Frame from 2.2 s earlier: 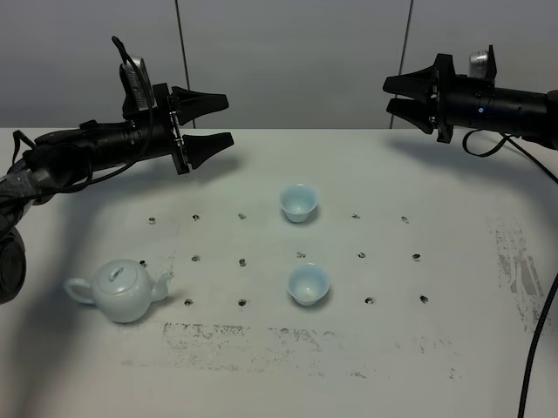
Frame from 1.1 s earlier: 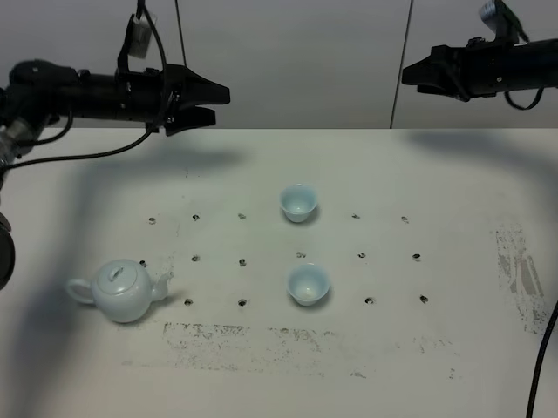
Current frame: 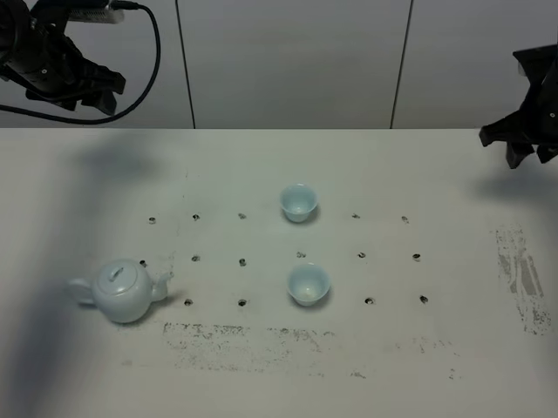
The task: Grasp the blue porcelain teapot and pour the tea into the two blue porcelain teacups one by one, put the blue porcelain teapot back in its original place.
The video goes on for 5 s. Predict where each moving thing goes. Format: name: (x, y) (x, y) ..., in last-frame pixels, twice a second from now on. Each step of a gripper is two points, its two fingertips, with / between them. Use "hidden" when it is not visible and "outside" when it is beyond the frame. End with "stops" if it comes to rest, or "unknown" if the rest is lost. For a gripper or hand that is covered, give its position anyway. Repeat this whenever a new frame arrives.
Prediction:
left gripper: (112, 111)/(71, 108) (103, 116)/(75, 128) (94, 121)/(79, 148) (96, 119)/(84, 151) (102, 114)/(88, 147) (106, 112)/(90, 146) (106, 115)/(89, 149) (112, 129)/(91, 161) (124, 164)/(91, 190) (111, 193)/(81, 219) (96, 217)/(80, 248)

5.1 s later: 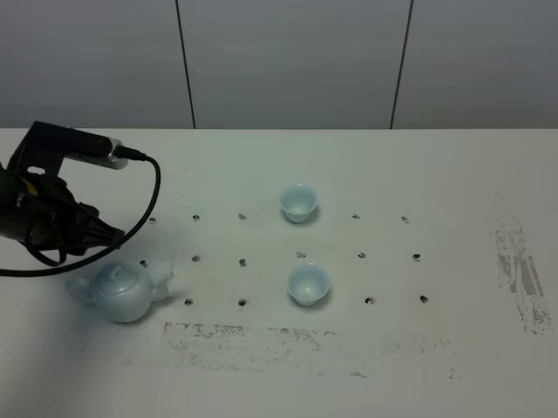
left gripper: (94, 221)/(80, 253) (92, 254)/(77, 278) (91, 282)/(77, 308) (90, 294)/(79, 323) (85, 298)/(75, 329) (95, 306)/(86, 334) (111, 317)/(100, 341) (117, 324)/(104, 345) (121, 330)/(108, 347) (116, 333)/(105, 347) (112, 322)/(104, 333)

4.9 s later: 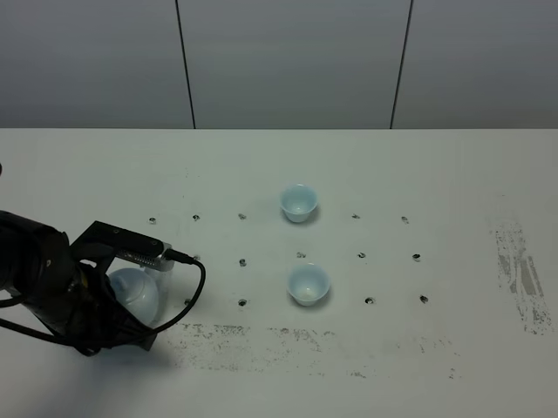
pale blue porcelain teapot: (129, 298) (141, 262) (154, 226) (170, 175) (187, 119) (210, 104) (236, 99) (231, 98) (224, 109) (229, 121) (230, 126)
left gripper: (110, 329)/(101, 340) (122, 286)/(117, 297) (134, 244)/(133, 255) (146, 191)/(149, 201) (159, 136)/(164, 144) (183, 114)/(188, 122) (208, 103)/(213, 111) (199, 102)/(204, 110) (190, 113)/(195, 121) (196, 123)/(201, 133) (197, 128)/(203, 138)

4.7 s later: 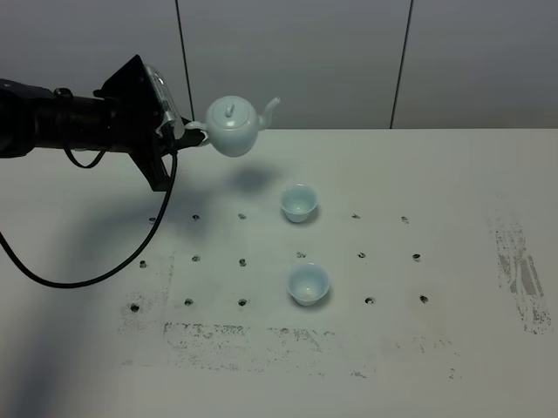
pale blue porcelain teapot: (232, 126) (229, 126) (241, 139) (238, 153) (235, 166) (244, 169) (254, 170) (253, 167) (251, 166) (250, 165) (247, 166)
left gripper: (199, 128)/(204, 138) (196, 128)/(201, 138) (208, 138)/(213, 147) (206, 146)/(210, 155) (204, 153)/(208, 163) (215, 154)/(217, 163) (226, 154)/(227, 163) (226, 151)/(227, 160) (224, 149)/(225, 158) stops

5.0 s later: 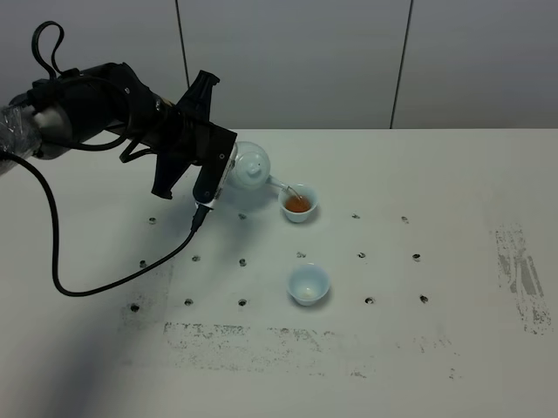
pale blue porcelain teapot: (247, 166) (248, 167) (250, 164) (251, 162) (253, 158) (256, 139) (246, 150) (231, 171) (227, 190) (233, 201) (240, 203)
left gripper: (221, 148)/(221, 157) (222, 149)/(222, 158) (223, 147)/(224, 156) (222, 148)/(223, 157) (223, 149)/(226, 158) (223, 136)/(226, 145) (211, 151)/(215, 160) (196, 177)/(202, 185) (193, 198)/(199, 207) (199, 207)/(204, 216) (204, 207)/(209, 215)

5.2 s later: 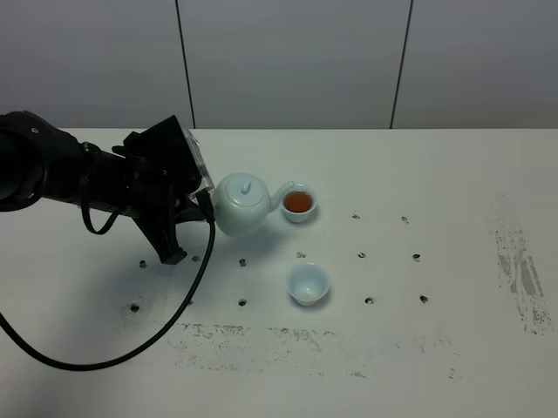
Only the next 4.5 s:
pale blue porcelain teapot: (242, 204) (257, 209) (260, 223) (249, 239) (243, 249) (250, 250) (254, 250) (257, 244) (257, 240) (256, 239)
left gripper: (207, 206)/(211, 215) (221, 205)/(226, 214) (224, 213)/(228, 223) (215, 226)/(218, 236) (211, 234)/(213, 244) (220, 234)/(220, 244) (226, 230)/(225, 240) (230, 222)/(228, 231) (232, 217)/(229, 226) (232, 214)/(228, 223)

